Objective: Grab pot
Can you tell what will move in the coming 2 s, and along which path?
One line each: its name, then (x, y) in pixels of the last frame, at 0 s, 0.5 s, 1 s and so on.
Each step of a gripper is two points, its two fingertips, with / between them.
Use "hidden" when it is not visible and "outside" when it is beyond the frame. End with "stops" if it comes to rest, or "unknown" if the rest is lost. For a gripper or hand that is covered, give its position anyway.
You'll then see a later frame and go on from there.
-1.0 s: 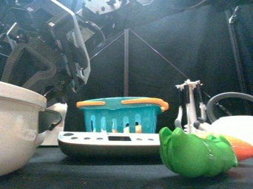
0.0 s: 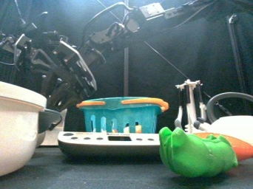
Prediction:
white pot with dark handles: (20, 126) (20, 126) (20, 126) (20, 126) (35, 124)
right gripper: (32, 120)/(41, 122) (32, 129)/(43, 133) (32, 129)/(42, 133) (35, 134)/(42, 137) (36, 136)/(43, 138)

